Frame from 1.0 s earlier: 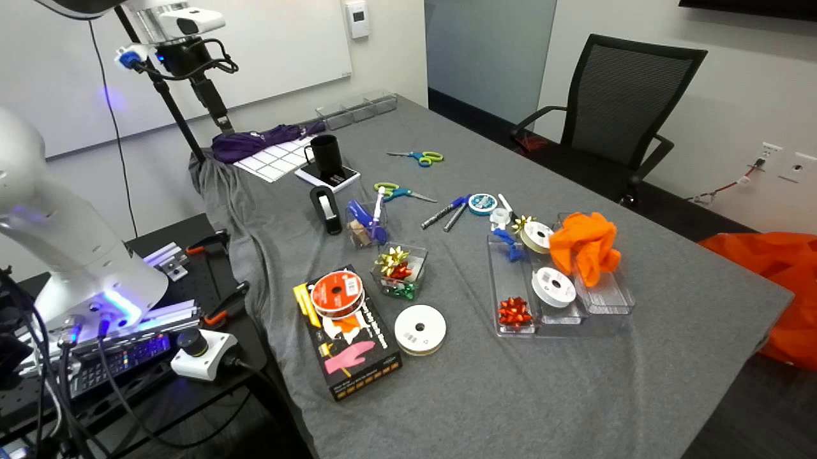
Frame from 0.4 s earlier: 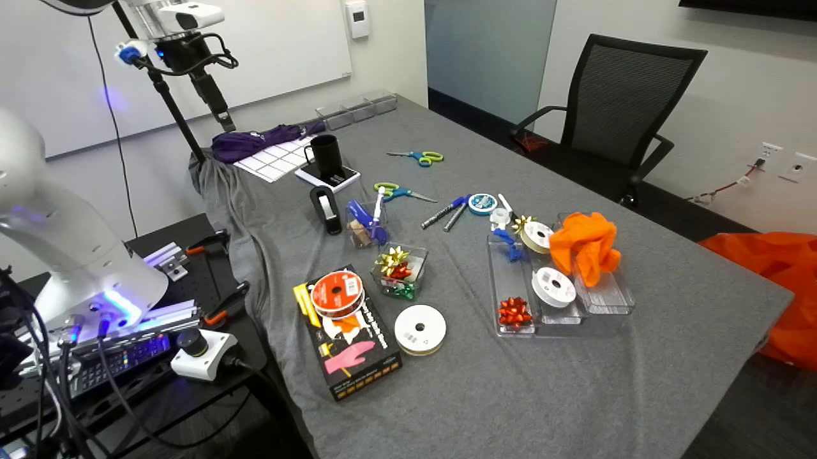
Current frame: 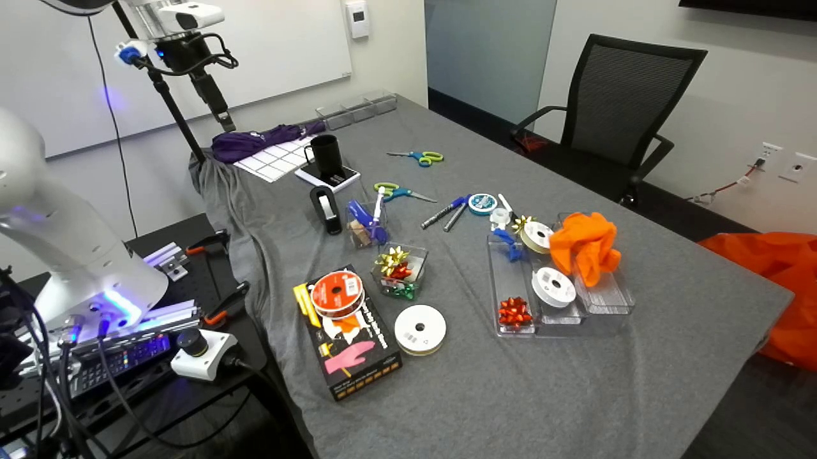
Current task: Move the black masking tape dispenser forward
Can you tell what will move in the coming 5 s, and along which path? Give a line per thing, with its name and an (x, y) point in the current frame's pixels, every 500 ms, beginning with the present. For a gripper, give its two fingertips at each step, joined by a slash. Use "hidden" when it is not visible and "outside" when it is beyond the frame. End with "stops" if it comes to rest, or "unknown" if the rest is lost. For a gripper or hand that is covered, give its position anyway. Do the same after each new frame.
gripper: (232, 127)/(223, 119) (245, 137)/(240, 126) (245, 138)/(240, 126) (242, 143)/(250, 125) (262, 153)/(282, 132) (277, 173)/(304, 154) (301, 185)/(330, 169) (311, 193)/(341, 180) (309, 192)/(339, 179) (301, 198)/(332, 188) (303, 208)/(334, 198)

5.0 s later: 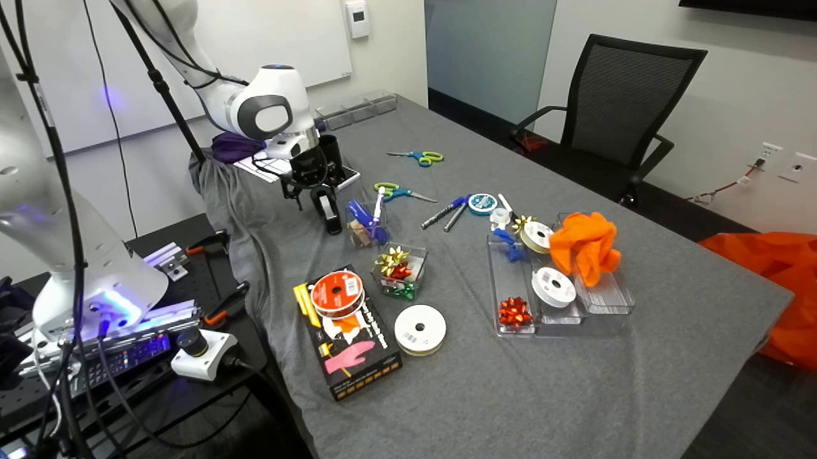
black tape dispenser: (325, 209) (325, 209) (325, 209) (326, 209) (327, 206) (329, 190) (337, 168) (362, 150) (386, 157) (398, 162) (411, 166)
gripper: (303, 208)/(334, 198) (305, 207)/(336, 197) (308, 211)/(338, 201) (317, 214)/(336, 207) (316, 213)/(336, 205) (317, 197)/(337, 190) (327, 167)/(347, 162) (353, 152)/(372, 145) (375, 161)/(391, 151) (386, 169)/(398, 159) (400, 172)/(410, 162)

